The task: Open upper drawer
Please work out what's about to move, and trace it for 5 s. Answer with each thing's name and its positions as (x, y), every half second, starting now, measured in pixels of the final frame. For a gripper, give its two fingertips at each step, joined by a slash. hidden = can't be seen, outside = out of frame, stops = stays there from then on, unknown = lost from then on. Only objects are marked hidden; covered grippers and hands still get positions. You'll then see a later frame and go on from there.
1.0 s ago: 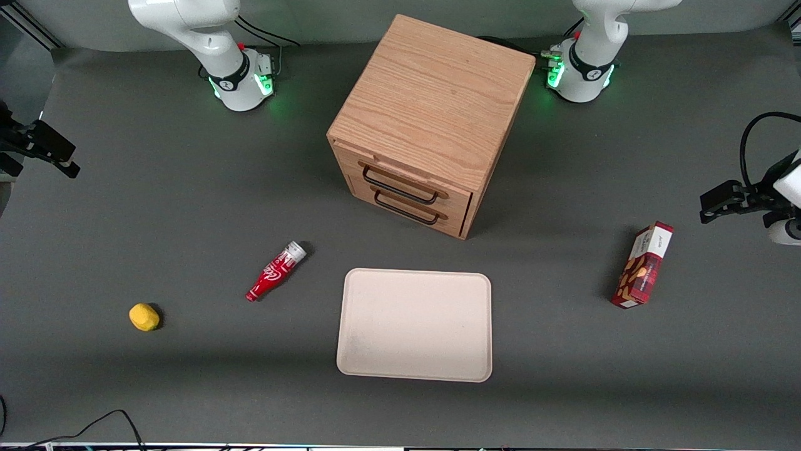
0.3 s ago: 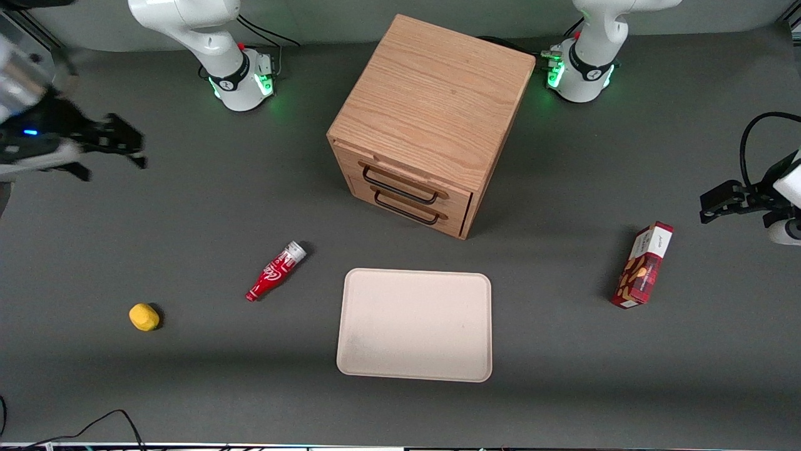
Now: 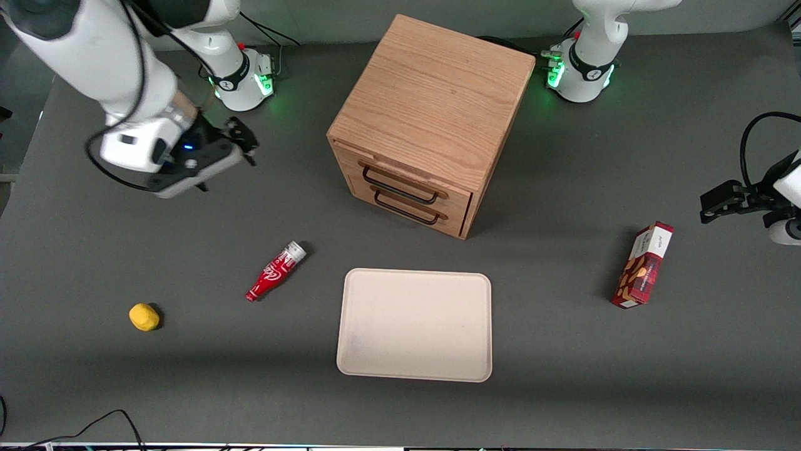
wooden upper drawer with black handle: (423, 140) (423, 140) (423, 140) (423, 140) (420, 146) (413, 162) (402, 183) (390, 205) (383, 218) stops
gripper: (204, 186)/(249, 163) (302, 210)/(336, 179) (357, 214)/(385, 181) (377, 217)/(401, 183) (380, 224)/(401, 189) (369, 246)/(388, 210) (351, 275)/(370, 238) (332, 301)/(353, 264) (317, 315)/(341, 278) (313, 315)/(339, 277) (207, 278)/(250, 245)

